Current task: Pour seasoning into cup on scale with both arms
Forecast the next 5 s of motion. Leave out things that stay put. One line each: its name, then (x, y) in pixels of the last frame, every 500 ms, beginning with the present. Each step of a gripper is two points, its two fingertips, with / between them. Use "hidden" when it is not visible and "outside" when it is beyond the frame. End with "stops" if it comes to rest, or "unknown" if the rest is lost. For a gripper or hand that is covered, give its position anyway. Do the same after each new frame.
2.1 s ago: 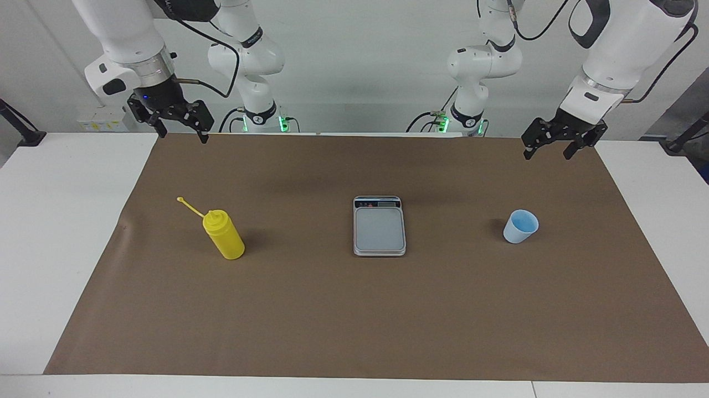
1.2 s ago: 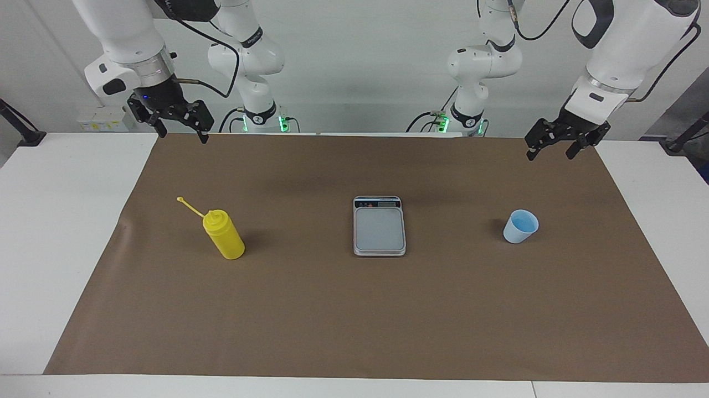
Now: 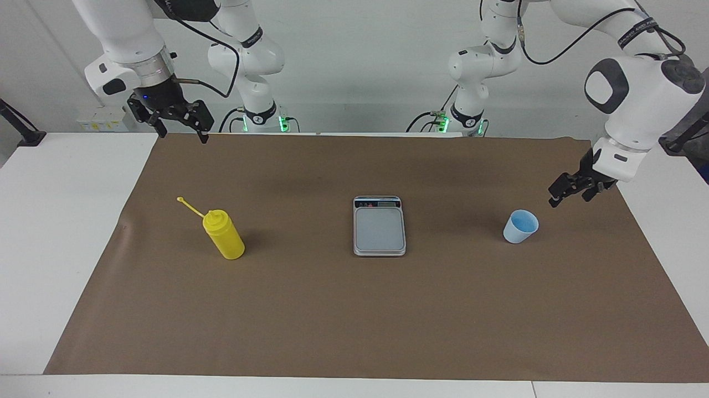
light blue cup: (521, 227) (521, 227) (521, 227) (521, 227) (521, 227) (522, 225) (534, 221) (515, 211) (464, 208) (412, 206) (385, 214)
robot's left gripper: (555, 204)/(585, 199) (534, 216)/(562, 210) (528, 218)/(555, 212) (523, 222)/(549, 216) (518, 226)/(543, 221) (528, 226)/(531, 226) (545, 221)/(546, 221) (527, 213)/(528, 213) (468, 206)/(469, 206) (424, 207)/(426, 207) (395, 215)/(396, 215)

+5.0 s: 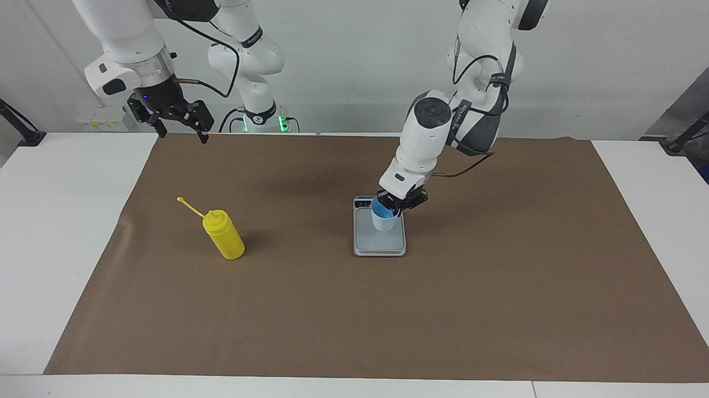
robot's left gripper: (395, 215)/(396, 215) (392, 219)/(393, 219) (390, 221)/(394, 221) (394, 216)/(422, 215) (447, 200)/(482, 199) (503, 178)/(541, 179) (529, 162)/(568, 164) (529, 154)/(568, 156) (534, 151)/(572, 153) (531, 149)/(569, 152) (538, 150)/(575, 152)
robot's right gripper: (165, 135)/(203, 140) (165, 135)/(203, 140) (166, 134)/(204, 139) (167, 134)/(205, 139) (167, 139)/(206, 142) (160, 161)/(199, 157) (155, 180)/(191, 166) (153, 195)/(184, 176) (165, 221)/(192, 199) (189, 237)/(214, 214) (209, 251)/(233, 227)

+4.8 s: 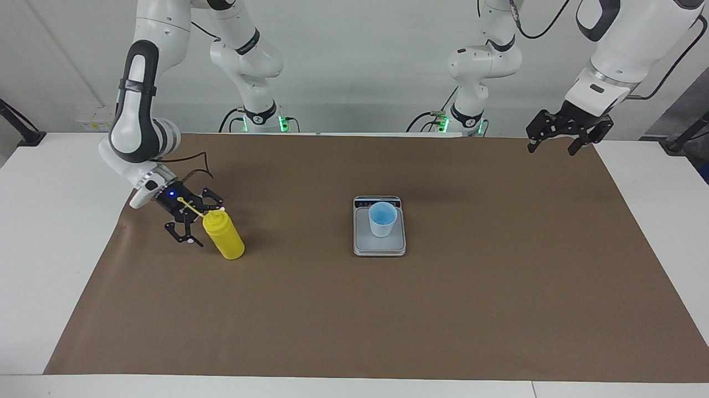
yellow squeeze bottle: (224, 234) (224, 234) (222, 236) (218, 236) (215, 223) (225, 220) (235, 219) (245, 219) (248, 224) (260, 234) (295, 230)
robot's right gripper: (205, 246)/(229, 222) (217, 253)/(240, 228) (222, 253)/(242, 232) (220, 252)/(235, 236) (219, 239)/(231, 225) (226, 242)/(240, 228) (232, 238)/(246, 225) (246, 236)/(256, 224) (251, 236)/(258, 225) (253, 255)/(257, 243) (302, 242)/(300, 232)

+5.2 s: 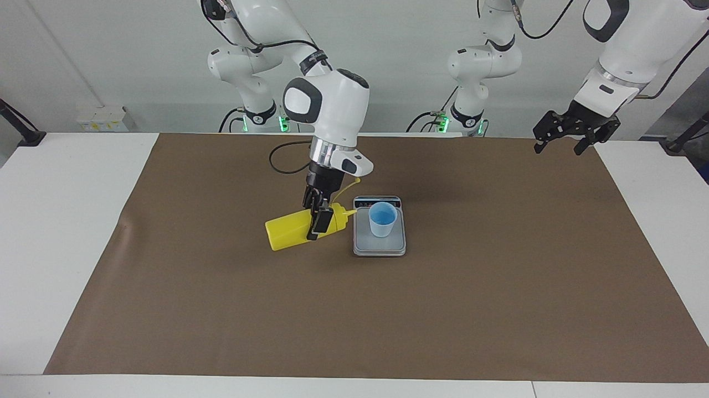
yellow squeeze bottle: (308, 227) (333, 229) (340, 230) (341, 230) (341, 230) (343, 231) (339, 224) (319, 218) (275, 211) (236, 207) (225, 210)
robot's right gripper: (310, 241)/(306, 231) (337, 244)/(331, 236) (344, 243)/(336, 235) (345, 243)/(336, 235) (345, 243)/(336, 235) (348, 243)/(340, 236) (343, 238)/(338, 230) (321, 234)/(325, 224) (271, 228)/(283, 216) (236, 225)/(250, 212) (216, 228)/(229, 216)

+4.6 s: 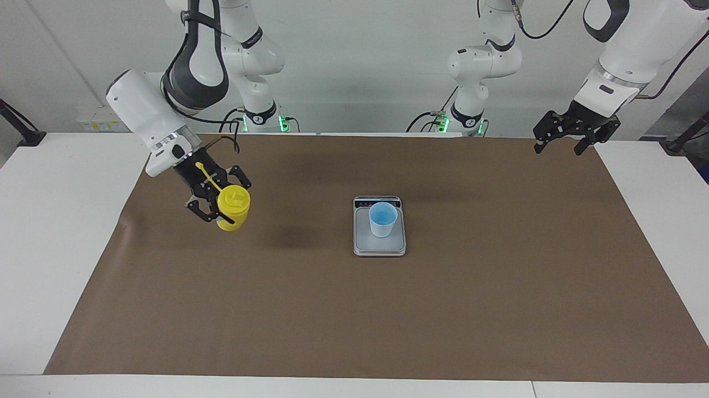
yellow squeeze bottle: (233, 207) (223, 211) (217, 215) (222, 215) stops
robot's right gripper: (234, 224)/(248, 212) (215, 228)/(229, 216) (218, 230)/(232, 219) (223, 230)/(236, 220) (226, 229)/(240, 219) (218, 231)/(244, 211) (220, 229)/(246, 209) (204, 222)/(228, 202) (170, 216)/(195, 196) (149, 197)/(180, 177) (167, 175)/(205, 159)

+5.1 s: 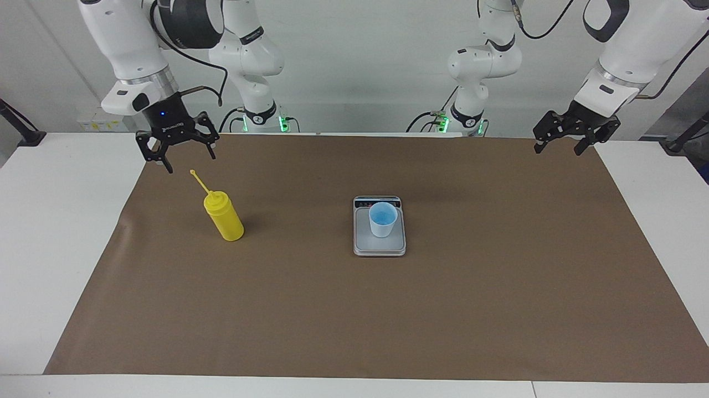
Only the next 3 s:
robot's right gripper: (171, 171)/(210, 158) (168, 160)/(211, 158) (175, 155)/(216, 157) (187, 156)/(225, 157) (191, 154)/(228, 155) (194, 152)/(232, 153) (188, 152)/(226, 153)

